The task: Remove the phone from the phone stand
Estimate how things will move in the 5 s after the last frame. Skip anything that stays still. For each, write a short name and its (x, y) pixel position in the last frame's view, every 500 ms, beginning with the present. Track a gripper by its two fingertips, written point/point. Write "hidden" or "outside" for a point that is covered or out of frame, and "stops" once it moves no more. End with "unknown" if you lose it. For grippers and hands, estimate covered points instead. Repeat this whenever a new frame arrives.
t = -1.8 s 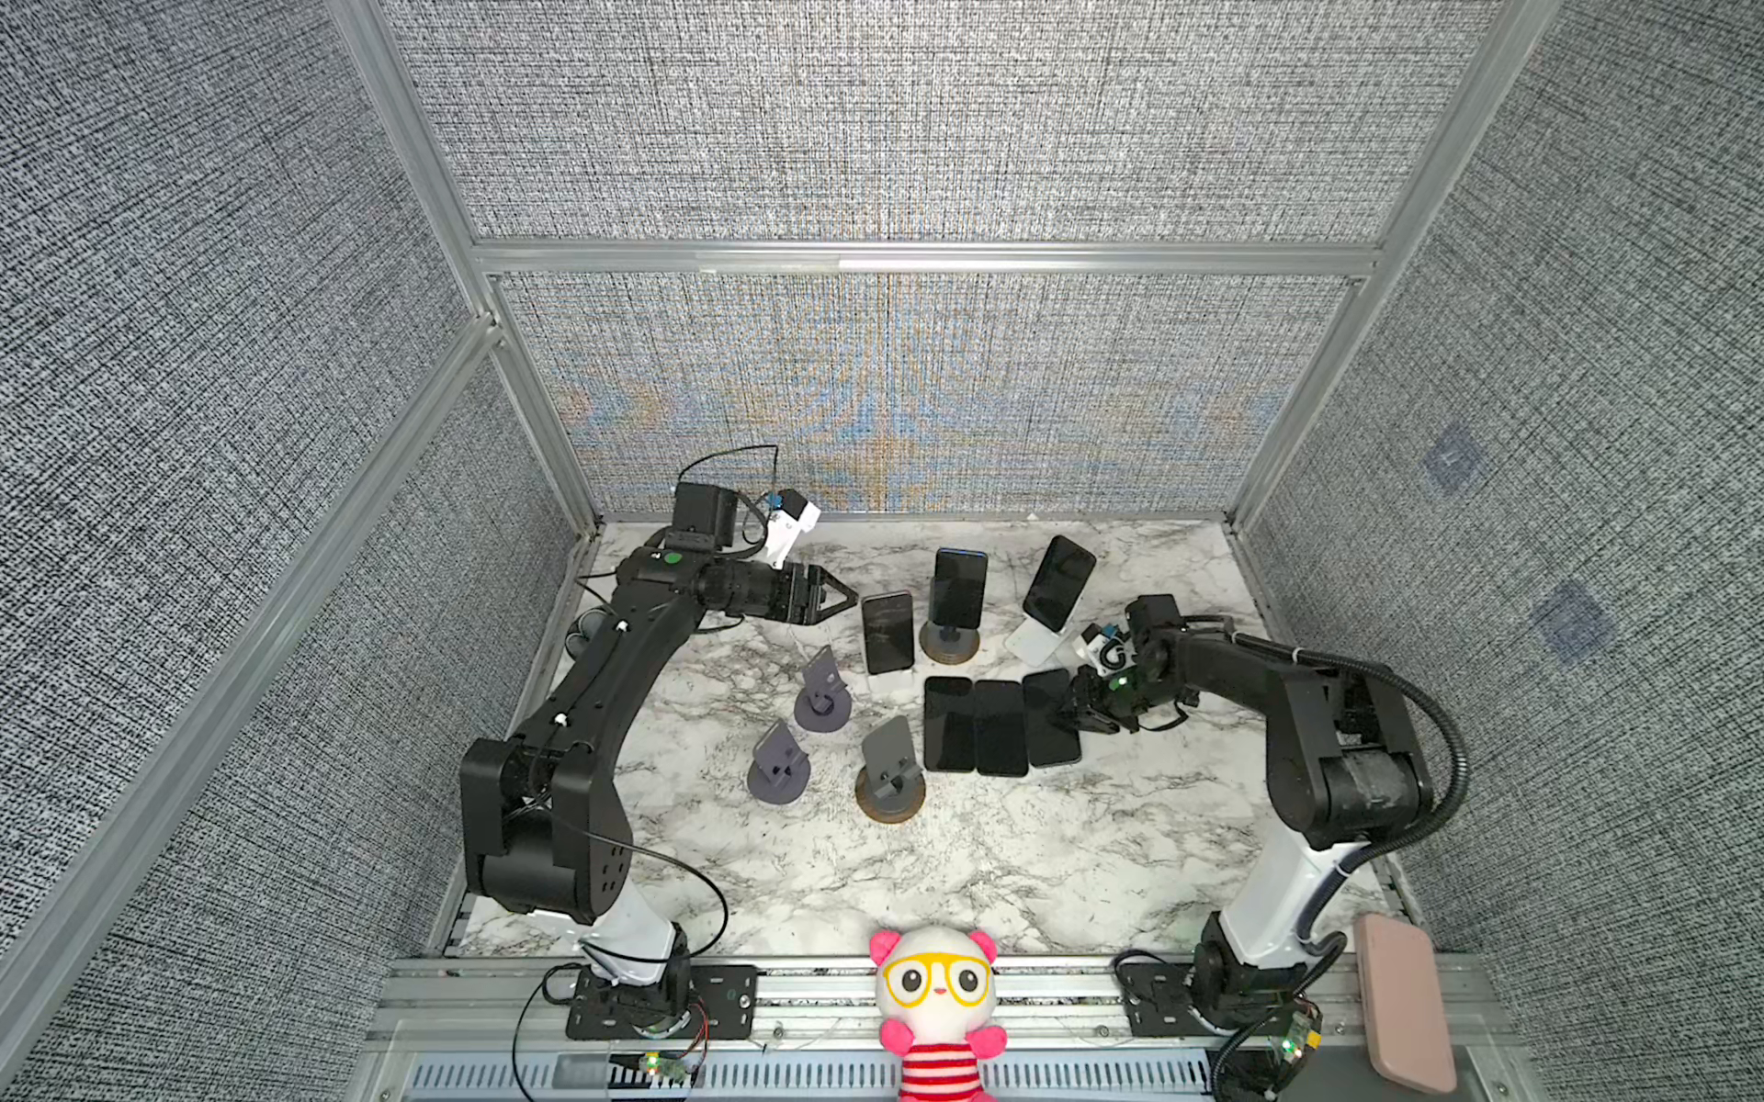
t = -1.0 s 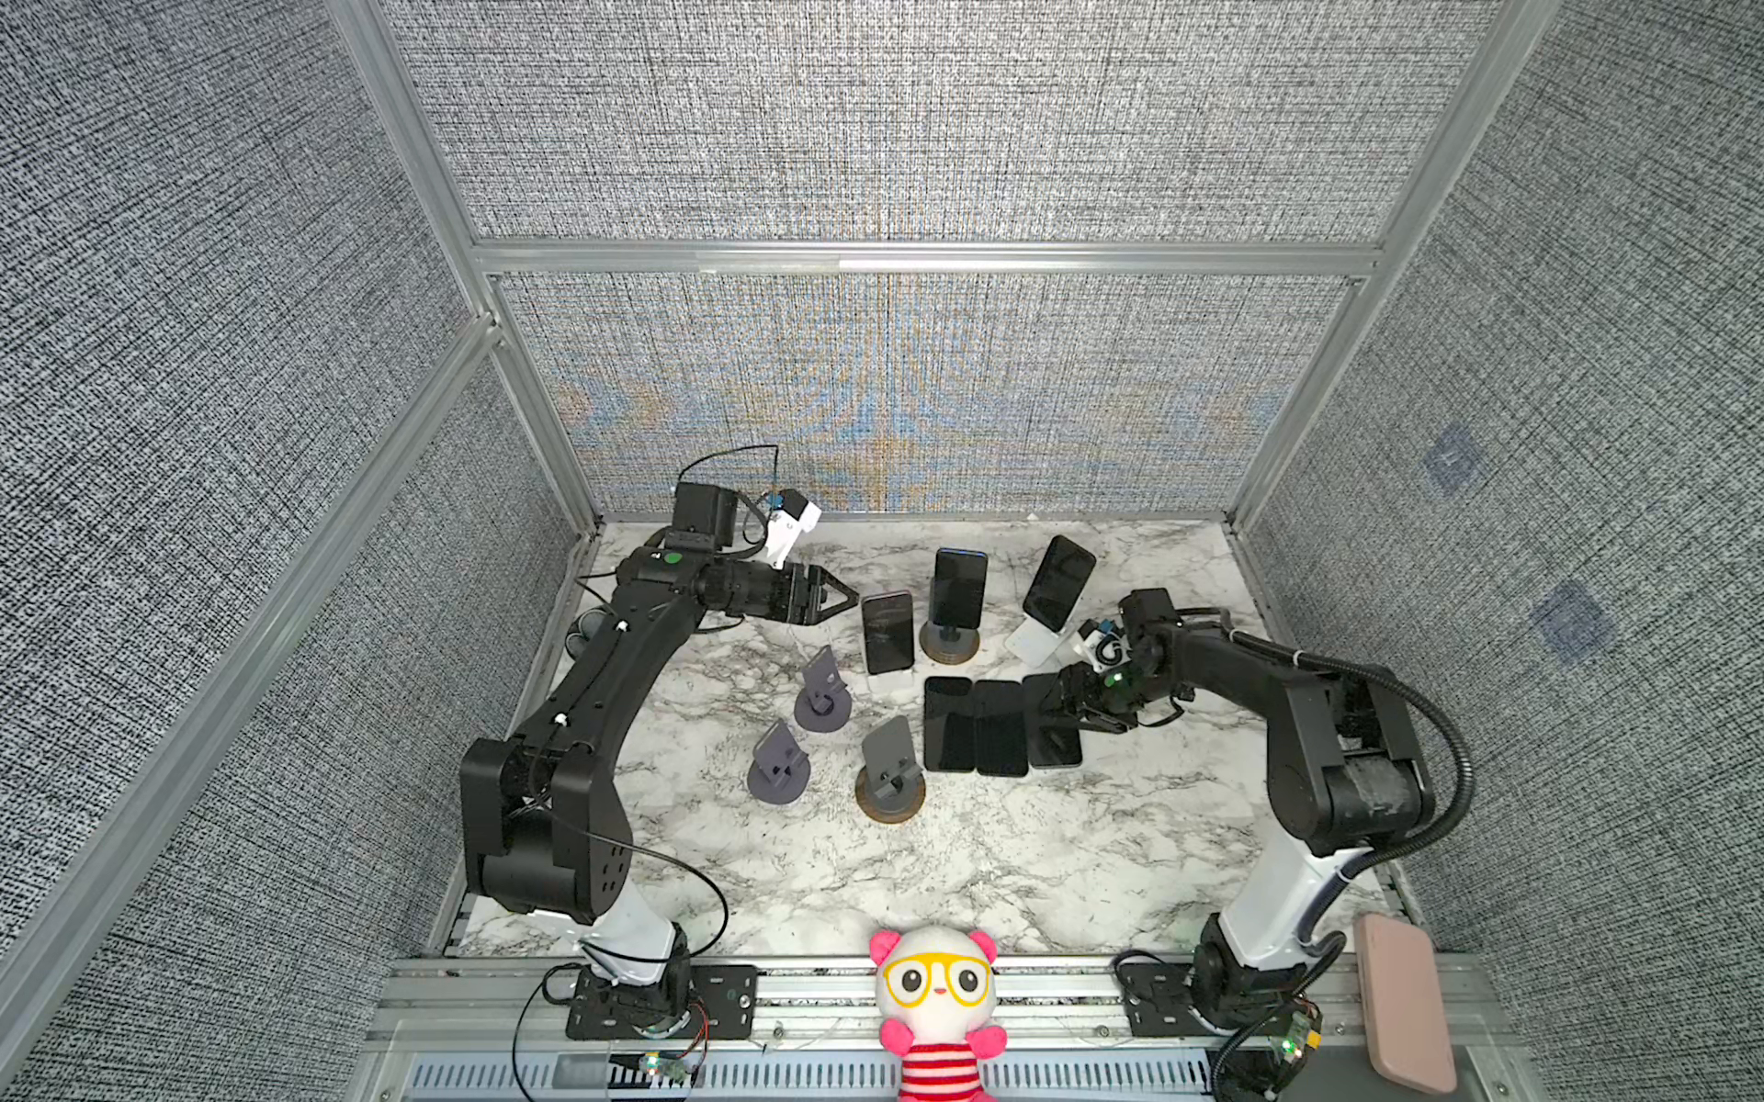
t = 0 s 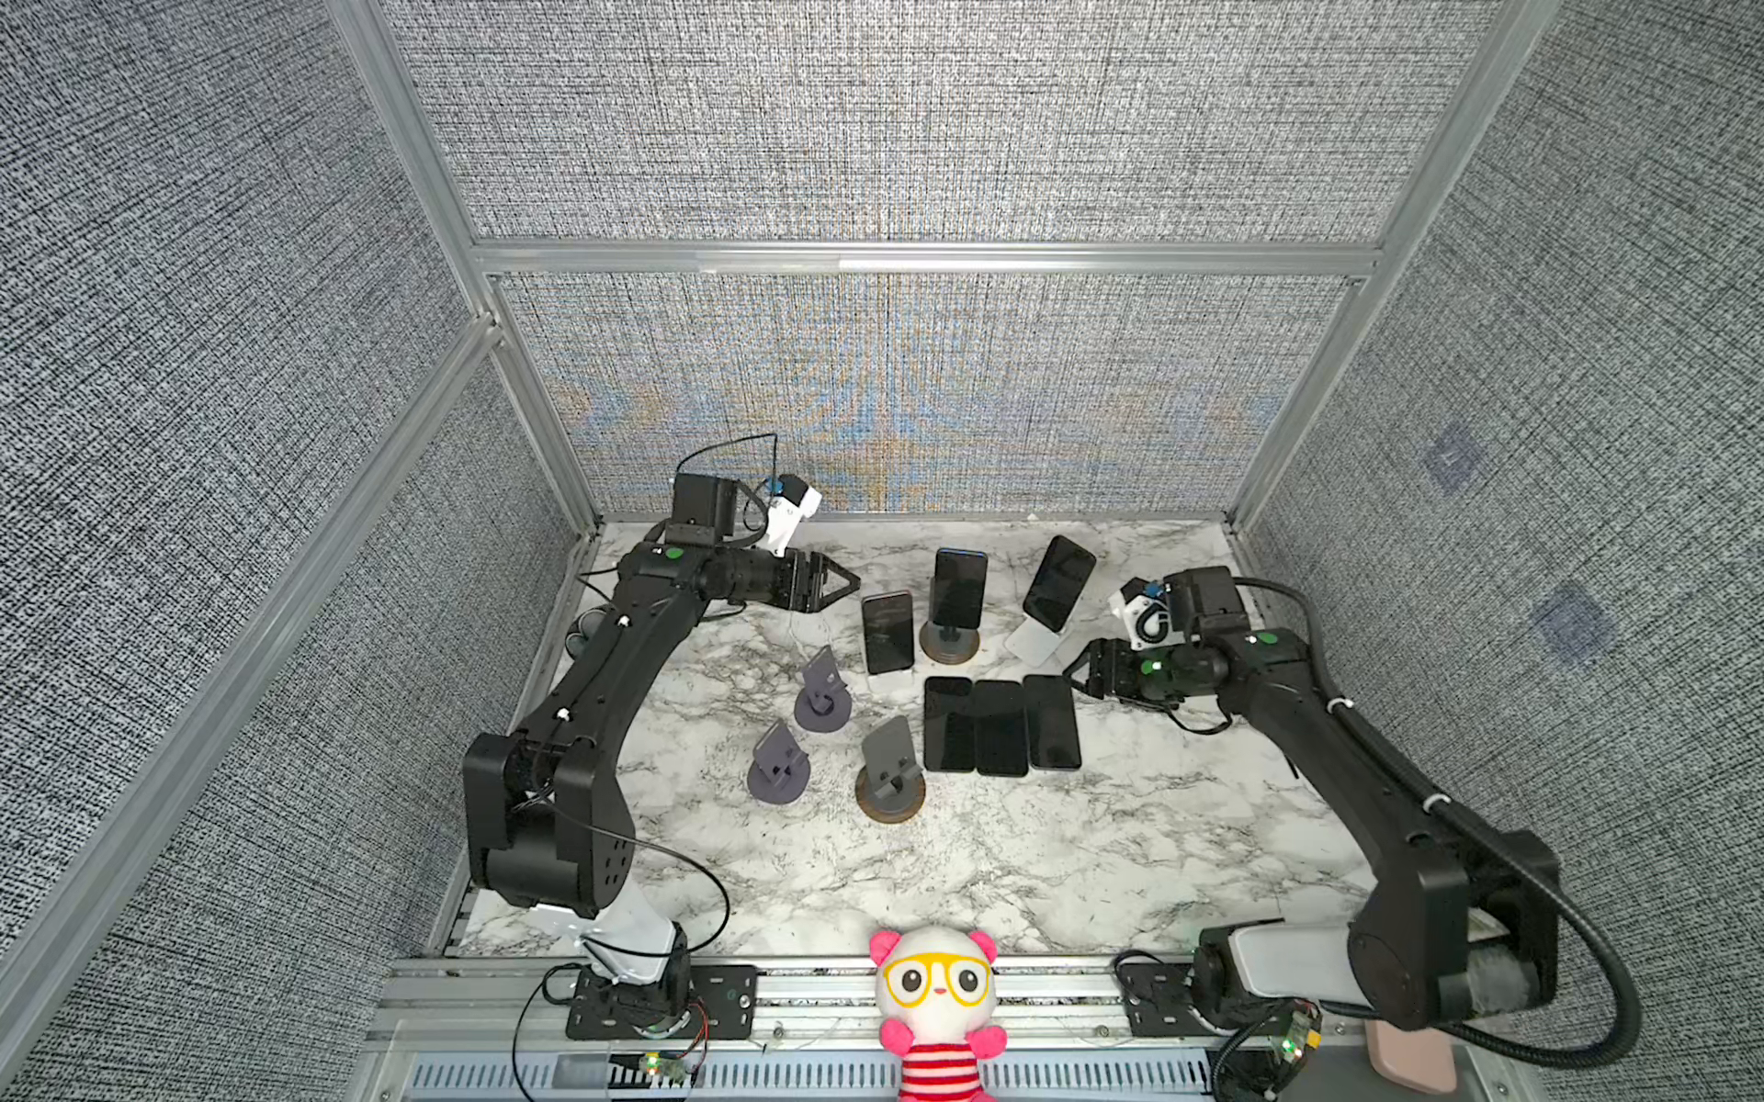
black smartphone with reddish edge: (887, 634) (887, 634) (887, 634) (892, 629) (897, 614) (902, 621) (922, 651) (939, 664) (944, 671) (998, 673) (1101, 704)
robot's left gripper: (828, 577)/(857, 584) (856, 555)/(883, 566) (862, 604)/(887, 615) (874, 605)/(885, 609) (882, 595)/(885, 595) (876, 581)/(878, 581) (897, 616)/(898, 617) (914, 628)/(914, 629) (914, 631)/(914, 632) (902, 622)/(915, 635) (855, 589)/(885, 606)
robot's right gripper: (1065, 677)/(1104, 687) (1081, 688)/(1125, 696) (1093, 705)/(1139, 713) (1092, 706)/(1139, 714) (1083, 701)/(1127, 709) (1055, 698)/(1089, 701) (989, 675)/(1008, 673) (947, 672)/(958, 668) (948, 666)/(949, 665) (989, 658)/(989, 658) (1107, 702)/(1108, 702)

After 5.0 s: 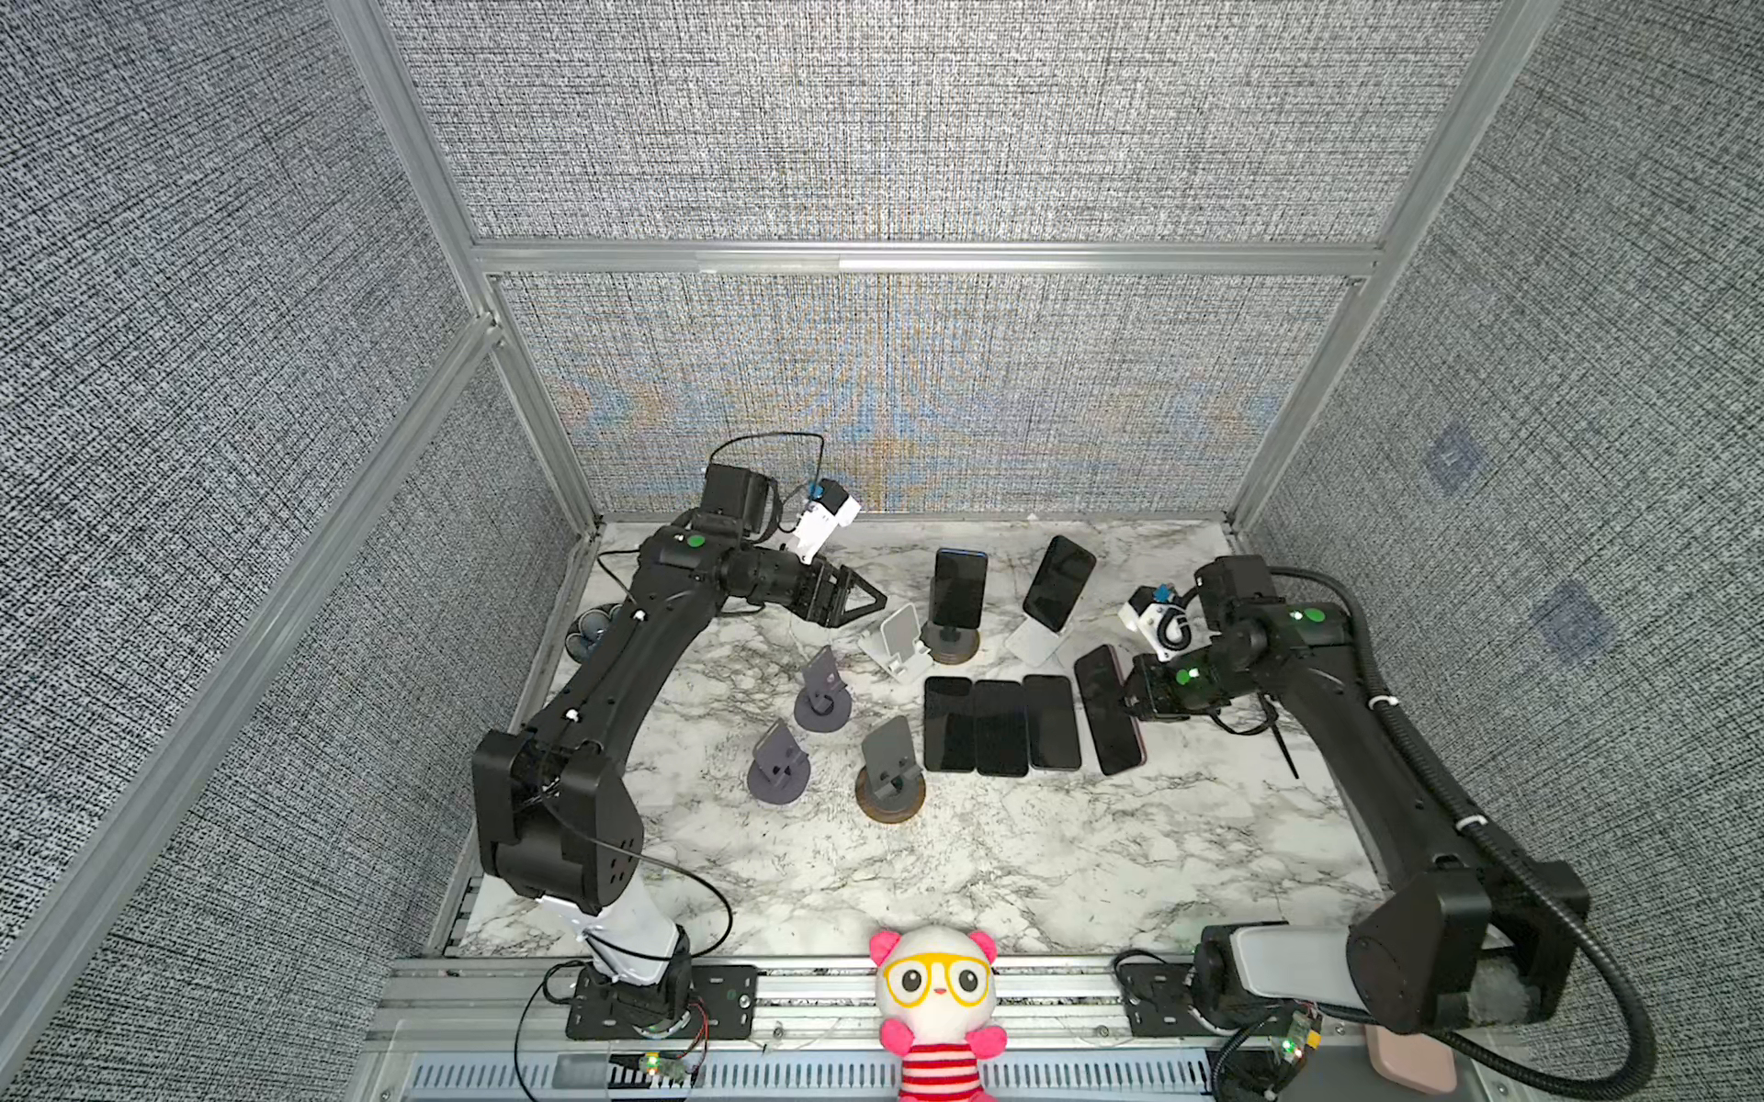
robot's left gripper: (853, 586)/(883, 603) (812, 569)/(855, 585) (799, 565)/(846, 581) (798, 563)/(845, 579) (799, 564)/(846, 580) (800, 563)/(846, 580) (801, 564)/(847, 580) (803, 566)/(850, 583) (824, 563)/(874, 586) (898, 504)/(927, 533) (929, 533)/(955, 564)
robot's right gripper: (1114, 706)/(1115, 706) (1134, 726)/(1135, 726) (1112, 718)/(1113, 719) (1099, 718)/(1100, 718) (1105, 712)/(1105, 713) (1098, 715)/(1112, 722) (1098, 709)/(1123, 720) (1105, 711)/(1139, 722) (1110, 705)/(1156, 718) (1114, 714)/(1159, 727) (1116, 726)/(1160, 738)

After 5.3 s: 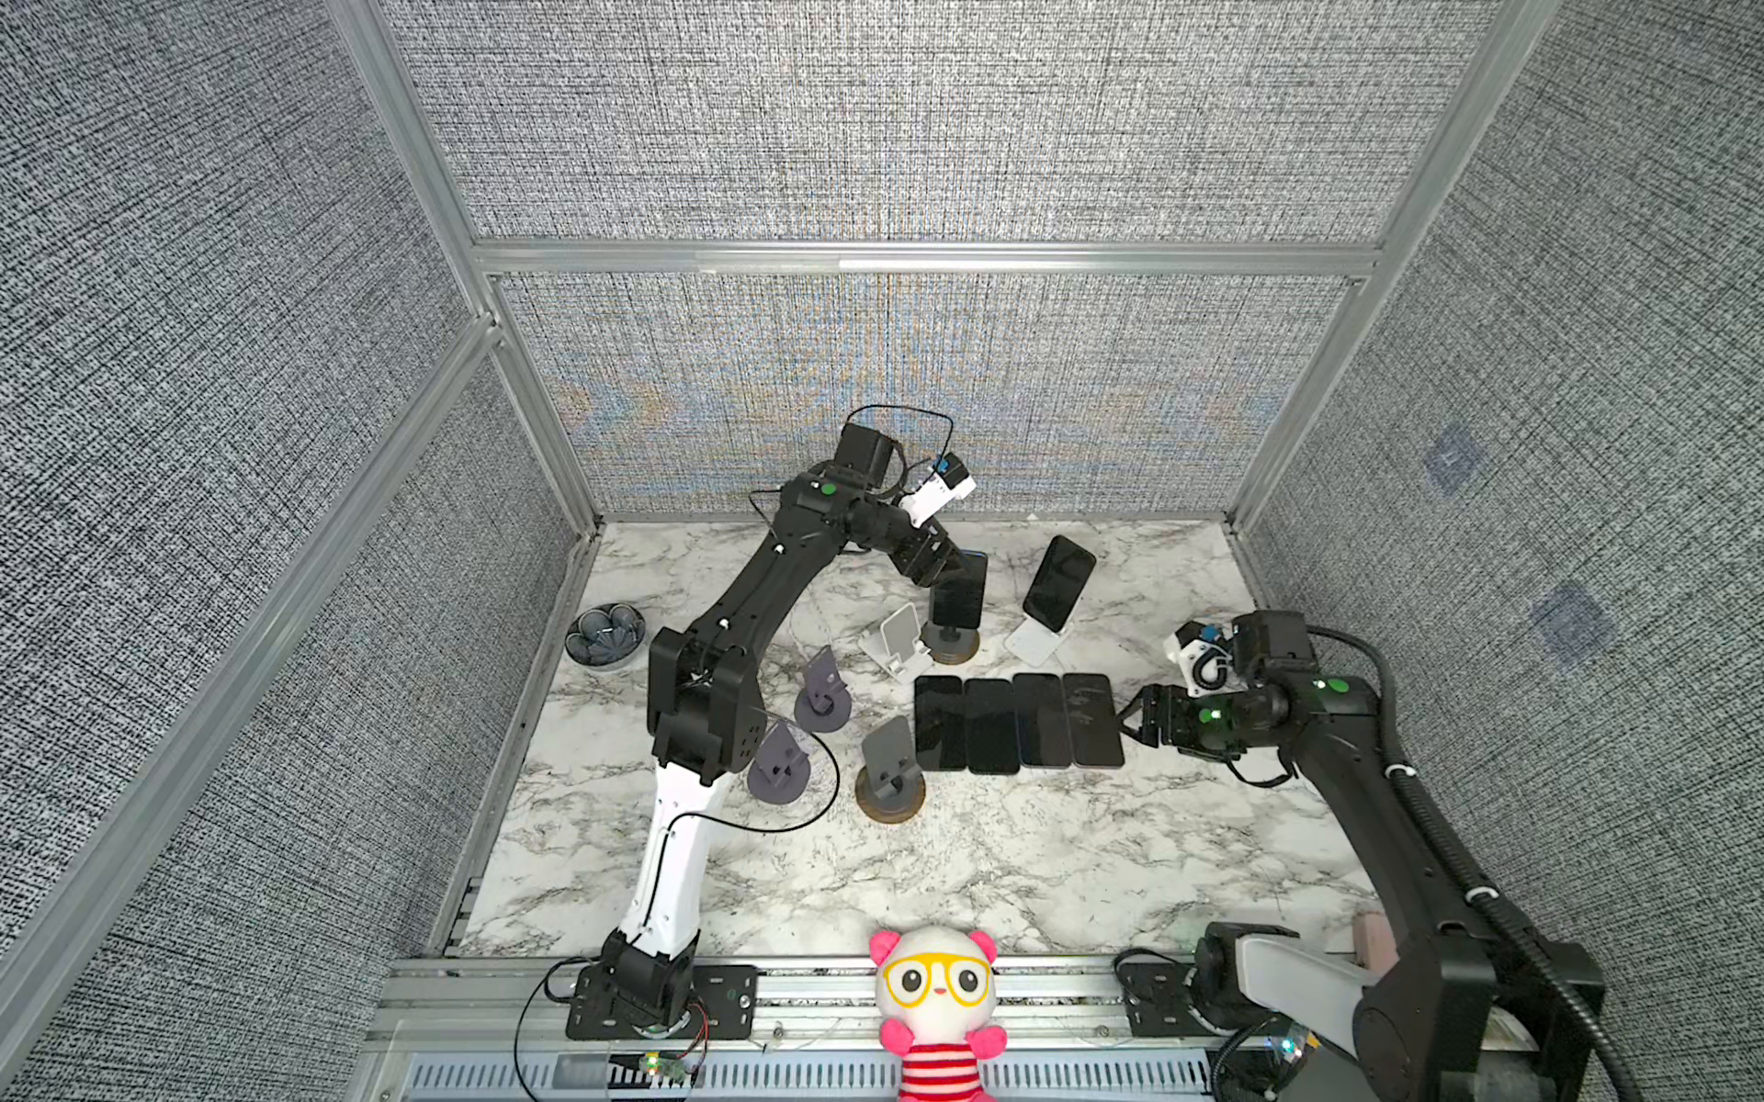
black smartphone with blue edge: (956, 587) (956, 587) (956, 587) (962, 589) (961, 593) (958, 636) stops
robot's left gripper: (947, 536)/(971, 568) (951, 553)/(971, 577) (957, 561)/(969, 574) (960, 569)/(967, 576) (960, 570)/(964, 574) (961, 541)/(966, 545) (931, 563)/(944, 572) (911, 576)/(934, 591) (872, 606)/(898, 623) stops
robot's right gripper: (1117, 723)/(1160, 734) (1117, 724)/(1161, 735) (1118, 725)/(1162, 735) (1118, 723)/(1162, 733) (1120, 720)/(1163, 731) (1121, 723)/(1163, 733) (1116, 726)/(1159, 734) (1017, 643)/(1050, 631) (973, 621)/(1002, 604) (964, 634)/(992, 619) (961, 643)/(983, 634)

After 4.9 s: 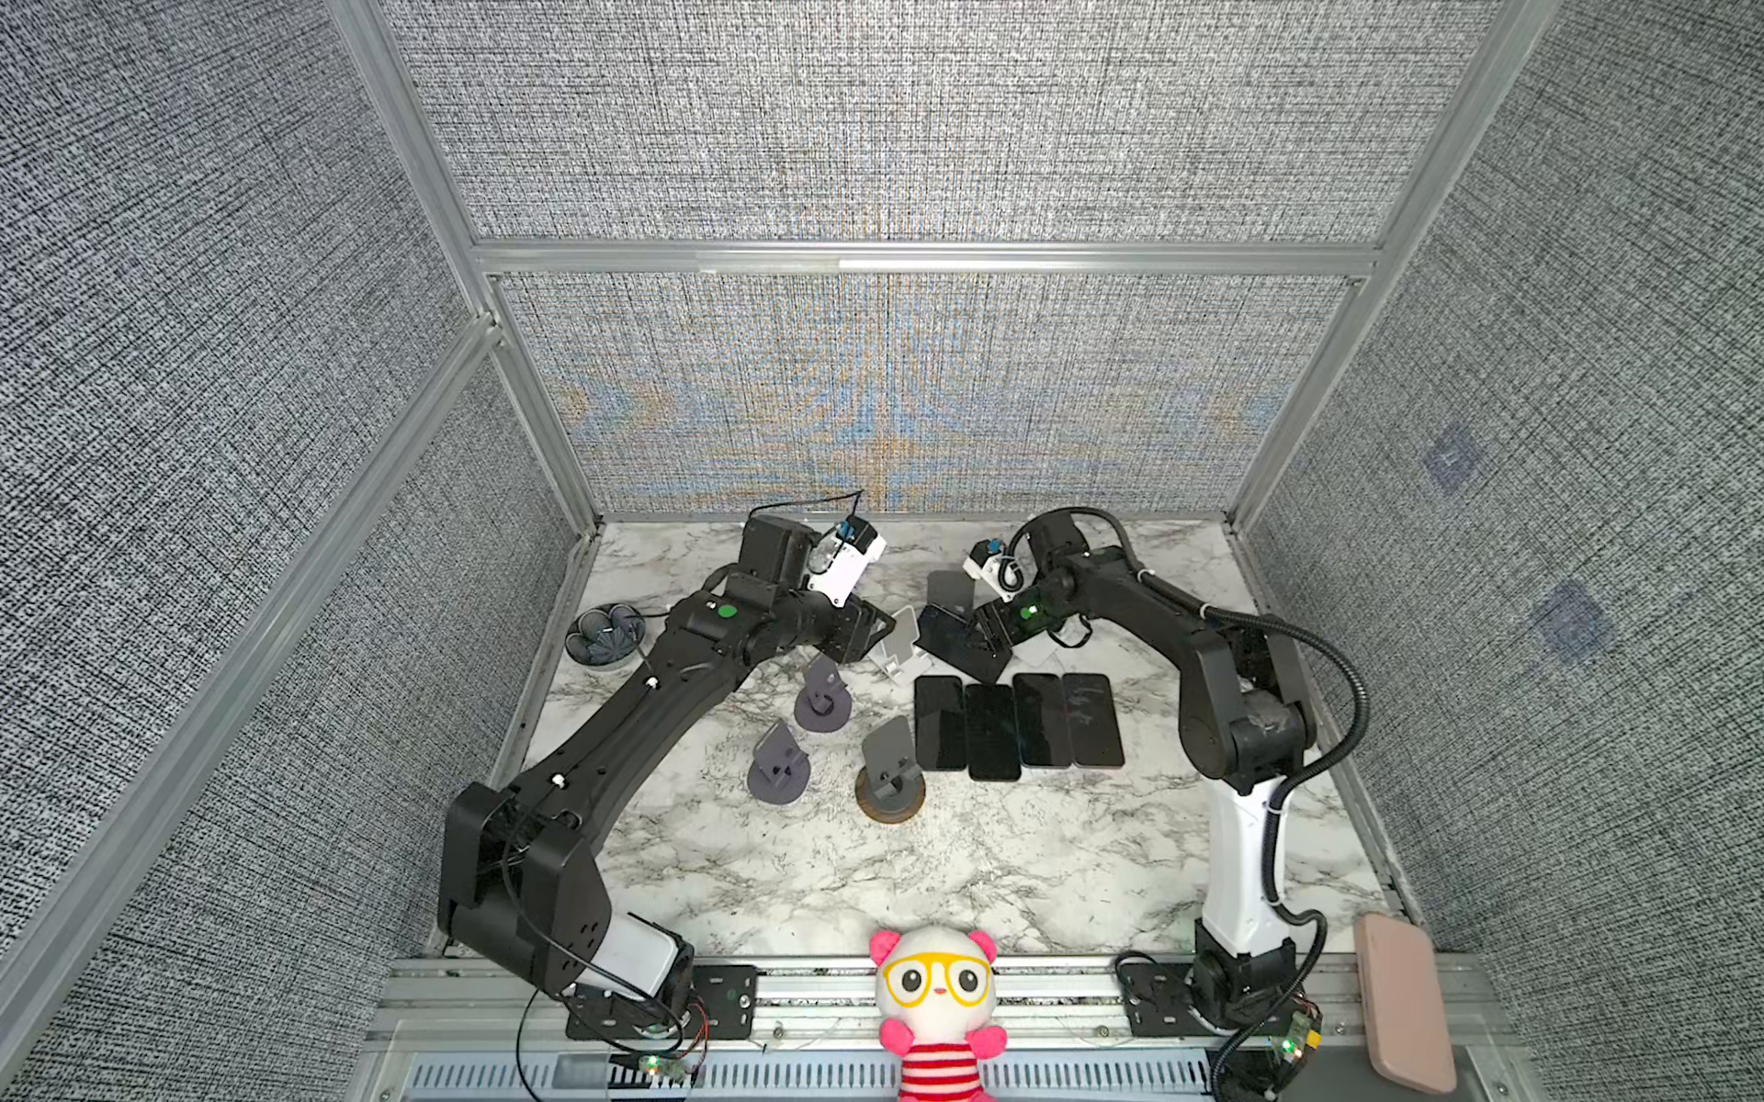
black smartphone with blue edge: (962, 645) (962, 645) (956, 647) (970, 651) (999, 657) (1089, 687) (1155, 709) stops
robot's left gripper: (867, 609)/(892, 625) (865, 609)/(891, 625) (863, 611)/(889, 627) (861, 611)/(887, 627) (856, 609)/(883, 624) (855, 597)/(882, 611) (822, 598)/(849, 610) stops
robot's right gripper: (962, 643)/(986, 632) (966, 642)/(977, 638) (968, 645)/(970, 644) (967, 645)/(968, 645) (983, 628)/(984, 628) (1096, 686)/(1098, 686) (1178, 712)/(1179, 712) (1163, 707)/(1164, 707) (1157, 718)/(1158, 719) (1155, 717)/(1167, 724) (1140, 707)/(1161, 719)

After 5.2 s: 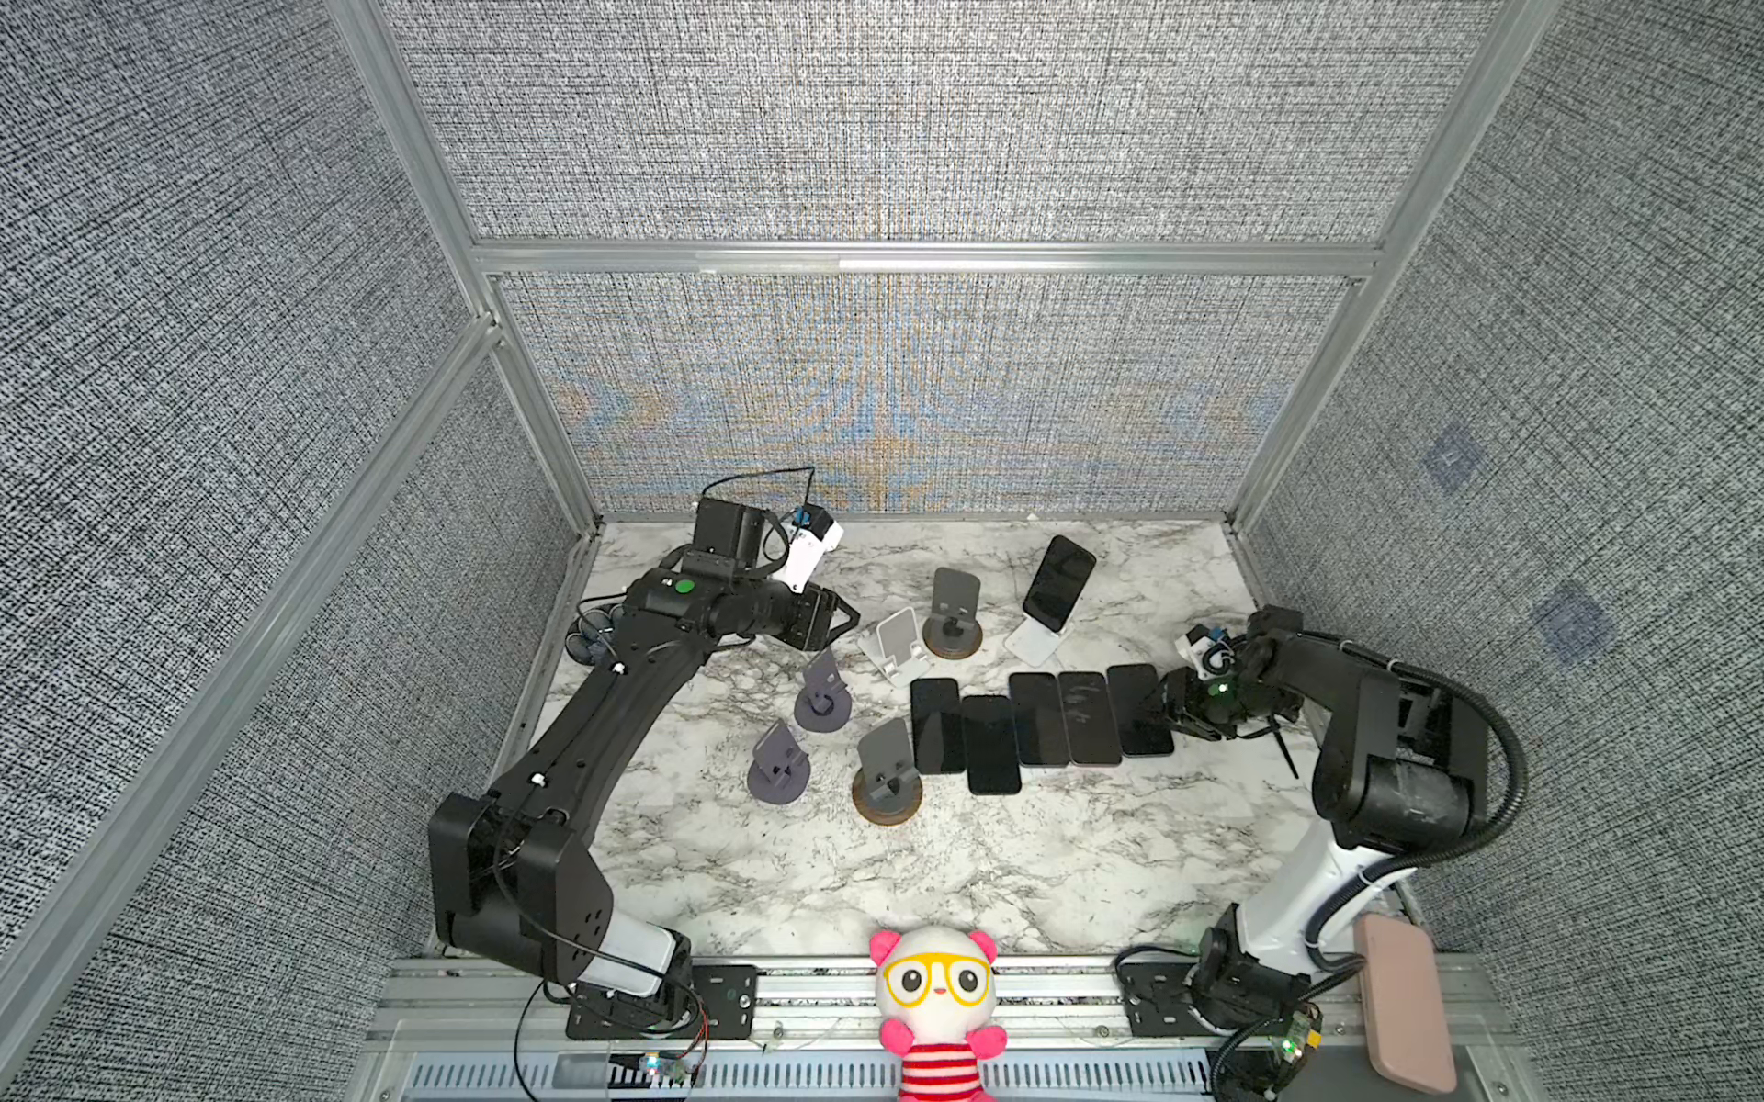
black smartphone: (1058, 584) (1058, 584) (1058, 584) (1058, 584) (1058, 584) (1065, 578) (1071, 571) (1057, 623) (1024, 665) (1008, 669) (1002, 670)
robot's left gripper: (831, 608)/(856, 619) (831, 608)/(856, 619) (834, 608)/(859, 619) (834, 608)/(859, 619) (836, 611)/(861, 622) (837, 613)/(861, 624) (844, 612)/(867, 623) (902, 617)/(927, 639) (974, 648)/(984, 659) (989, 668)/(997, 677) (971, 647)/(988, 662)
robot's right gripper: (1137, 710)/(1159, 722) (1139, 693)/(1176, 710) (1125, 625)/(1166, 633) (1088, 560)/(1124, 562) (1070, 560)/(1092, 561) (1076, 558)/(1078, 558) (1087, 550)/(1089, 550) (1079, 619)/(1080, 619) (1043, 645)/(1043, 644) stops

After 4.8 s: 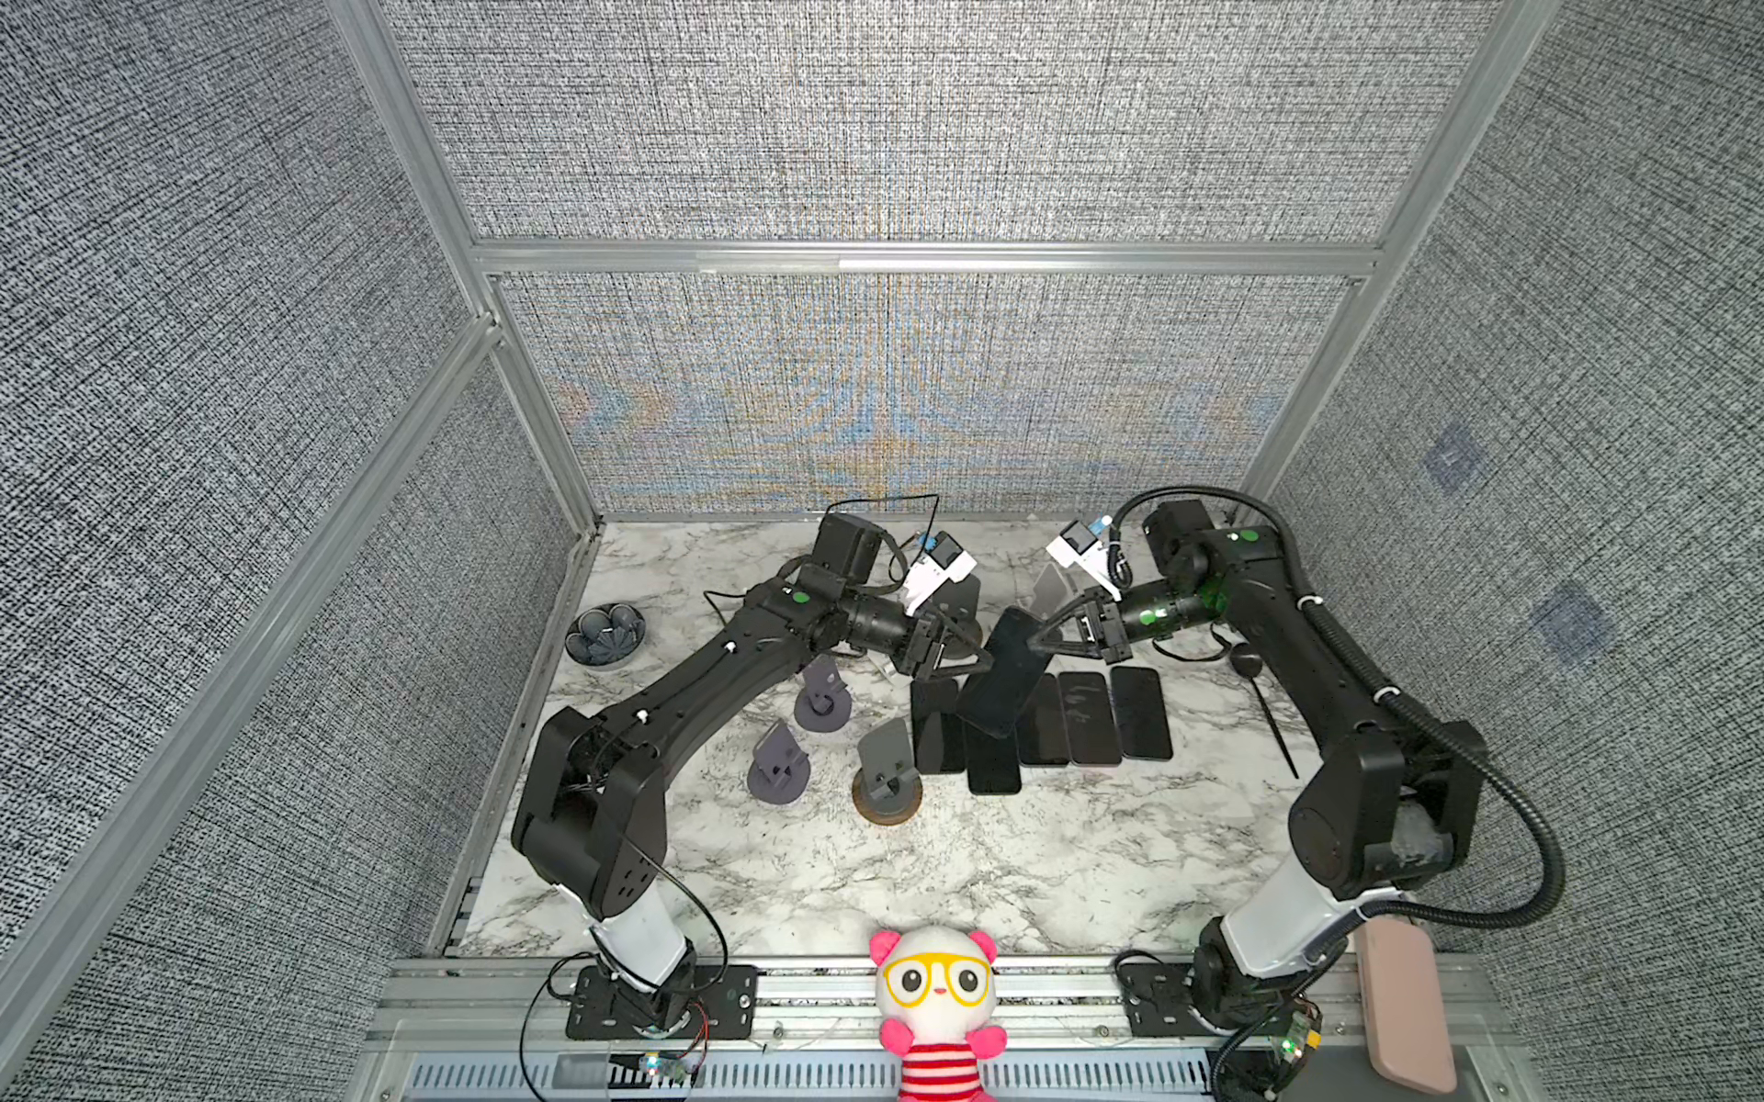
black smartphone: (1006, 672) (997, 668) (999, 662) (1004, 626) (1007, 608) (1014, 600) (1096, 610) (1200, 695) (1209, 703) (1193, 705) (1188, 705)
robot's left gripper: (975, 647)/(990, 664) (982, 659)/(988, 665) (987, 659)/(988, 660) (990, 614)/(991, 615) (993, 609)/(994, 609) (989, 611)/(996, 609) (961, 593)/(988, 599) (912, 616)/(948, 623) stops
robot's right gripper: (1029, 645)/(1029, 644) (1024, 639)/(1024, 639) (1025, 624)/(1028, 620) (1022, 637)/(1031, 639) (1013, 606)/(1016, 606) (1015, 597)/(1015, 597) (1104, 602)/(1105, 602) (1206, 690)/(1207, 690) (1211, 694)/(1212, 694) (1193, 696)/(1194, 697) (1185, 698)/(1197, 702)

